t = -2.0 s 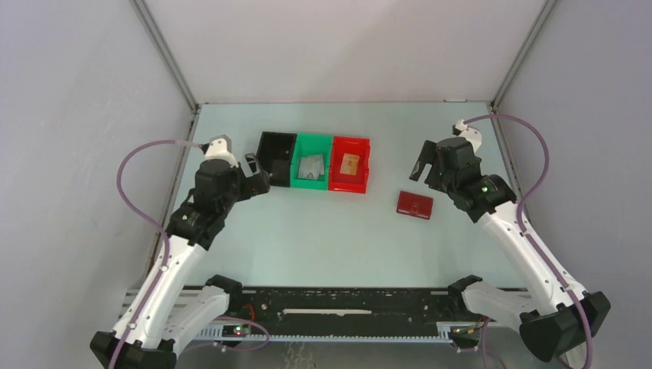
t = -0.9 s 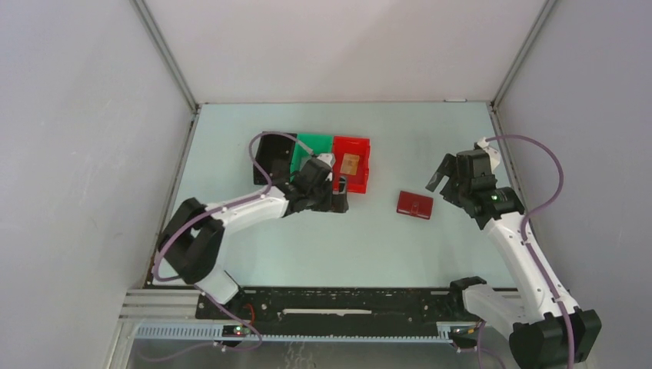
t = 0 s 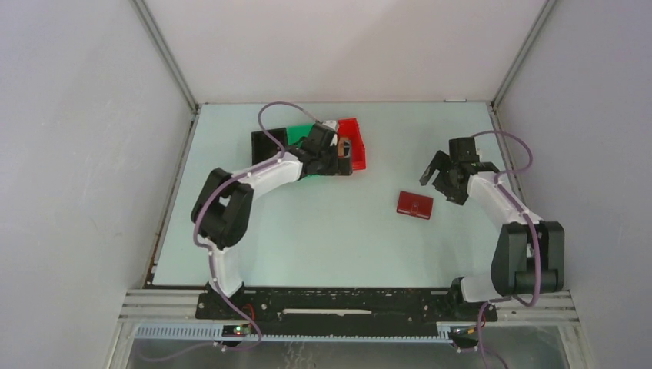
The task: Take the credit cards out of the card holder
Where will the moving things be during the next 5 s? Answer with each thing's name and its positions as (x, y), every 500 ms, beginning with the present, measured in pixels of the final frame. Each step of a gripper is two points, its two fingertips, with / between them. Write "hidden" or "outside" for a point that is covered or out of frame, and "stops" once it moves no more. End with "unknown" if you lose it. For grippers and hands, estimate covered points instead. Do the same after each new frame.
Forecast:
red card holder: (415, 205) (411, 211) (399, 224) (387, 235) (383, 233) (376, 229) stops
robot's left gripper: (328, 171)/(351, 171) (322, 169)/(348, 171) (310, 184)/(336, 186) (309, 185)/(335, 187) (302, 188)/(328, 187) (293, 186)/(319, 182) (334, 206)/(356, 205) (360, 217)/(378, 218) (364, 220)/(377, 221) (367, 222)/(375, 223) (371, 223)/(374, 224)
robot's right gripper: (425, 184)/(448, 198) (421, 194)/(443, 206) (391, 224)/(415, 233) (382, 226)/(408, 233) (363, 243)/(386, 251) (350, 227)/(374, 230) (388, 217)/(409, 229) (392, 222)/(412, 235) (390, 220)/(409, 233) stops

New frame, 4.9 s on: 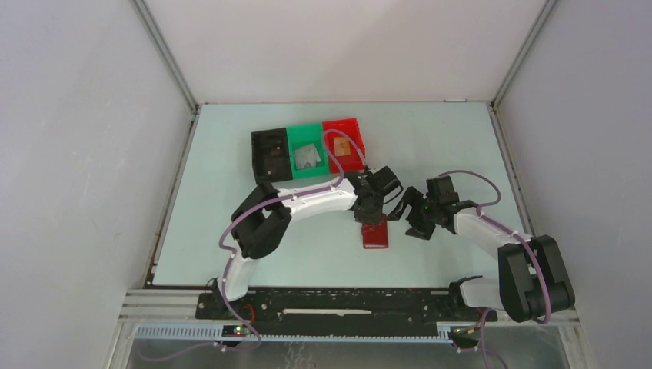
red card holder: (375, 231) (375, 231) (374, 231) (370, 233) (364, 233) stops
robot's left gripper: (369, 223)/(375, 224) (365, 224)/(377, 225) (366, 226)/(372, 226) (368, 225)/(371, 226) (366, 221)/(366, 221) (352, 218)/(364, 220) (349, 227)/(358, 231) (352, 222)/(360, 225) (358, 223)/(358, 223) stops
robot's right gripper: (388, 219)/(406, 232) (389, 221)/(408, 235) (389, 222)/(408, 235) (390, 223)/(408, 237) (392, 226)/(411, 240) (392, 226)/(411, 240) (391, 225)/(410, 239) (391, 225)/(409, 239) (390, 224)/(409, 239) (366, 232)/(384, 244) (360, 238)/(361, 239)

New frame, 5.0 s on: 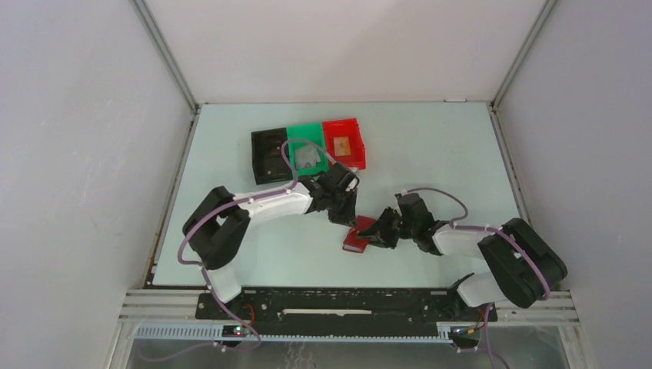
red card holder: (360, 233) (376, 227) (372, 225) (379, 228) (373, 228) stops
robot's left gripper: (356, 225)/(356, 225) (354, 218)/(354, 218) (365, 212)/(365, 212) (367, 212)/(367, 212) (339, 217)/(339, 217) (324, 227)/(327, 227) (313, 222)/(324, 221) (317, 211)/(331, 210) (349, 208)/(366, 207) (367, 213)/(382, 211) (365, 212)/(380, 210)
robot's right gripper: (360, 238)/(361, 239) (383, 227)/(392, 236) (376, 227)/(394, 235) (378, 221)/(394, 228) (391, 230)/(391, 230) (389, 233)/(389, 233) (371, 233)/(373, 234) (359, 233)/(362, 234) (391, 216)/(397, 219) (383, 226)/(389, 229) (375, 230)/(381, 233)

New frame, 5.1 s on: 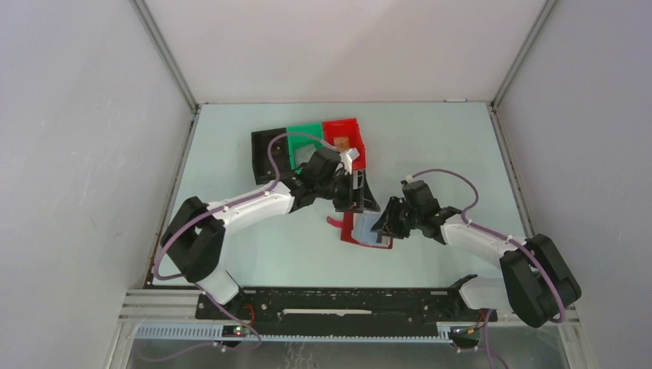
robot's left gripper: (364, 211)/(379, 208) (351, 212)/(366, 209) (355, 210)/(368, 206) (354, 218)/(366, 214) (349, 217)/(362, 213) (344, 210)/(357, 207) (344, 211)/(357, 209) (349, 221)/(362, 219) (350, 220)/(363, 218) (346, 220)/(359, 219) (337, 221)/(352, 224)
robot's right gripper: (372, 230)/(378, 232) (354, 232)/(359, 235) (368, 212)/(378, 217) (374, 224)/(384, 229) (366, 225)/(376, 230) (353, 224)/(362, 229) (360, 212)/(369, 217) (371, 225)/(381, 232) (364, 223)/(374, 229) (358, 218)/(367, 225) (374, 205)/(383, 212)

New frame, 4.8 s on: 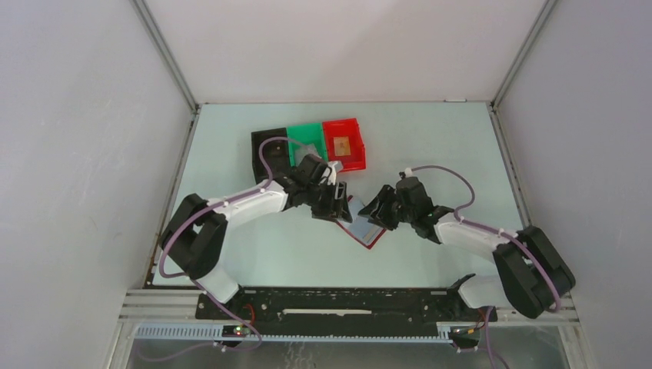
robot's left gripper: (337, 220)/(351, 221) (356, 216)/(371, 224) (351, 224)/(366, 233) (357, 228)/(362, 231) (362, 232)/(362, 232) (363, 233)/(363, 233) (357, 228)/(360, 227) (344, 227)/(350, 227) (346, 220)/(356, 220) (359, 219)/(370, 218) (364, 217)/(371, 214)
robot's right gripper: (360, 212)/(369, 219) (404, 209)/(414, 218) (404, 215)/(414, 224) (404, 215)/(414, 224) (396, 218)/(405, 226) (375, 230)/(375, 231) (372, 229)/(372, 229) (364, 222)/(364, 222) (361, 218)/(361, 218) (365, 215)/(365, 215) (381, 215)/(381, 215)

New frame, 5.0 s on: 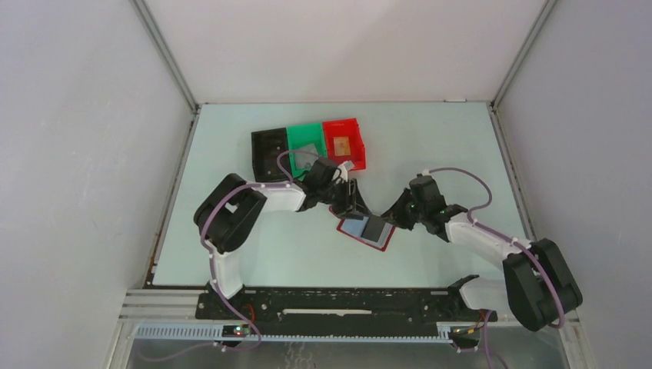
red card holder: (367, 229) (365, 229) (364, 228) (363, 228) (362, 227) (360, 225) (359, 224) (358, 224) (356, 223) stops
dark grey credit card: (374, 228) (373, 228) (371, 227) (369, 226) (368, 225) (366, 224) (365, 223) (365, 223) (362, 222) stops
robot's left gripper: (364, 218)/(371, 215) (364, 221)/(370, 219) (364, 221)/(367, 219) (363, 221)/(367, 220) (362, 223)/(365, 222) (358, 222)/(361, 220) (356, 223)/(358, 221) (356, 223)/(358, 221) (355, 222)/(358, 220) (354, 221)/(354, 221) (351, 221)/(352, 221)
robot's right gripper: (382, 217)/(382, 217) (382, 228)/(383, 229) (378, 227)/(379, 227) (379, 226)/(379, 226) (380, 226)/(380, 226) (375, 223)/(375, 223) (379, 222)/(379, 222) (375, 225)/(375, 225) (372, 224)/(372, 225) (368, 221)/(369, 222) (369, 220)/(369, 220)

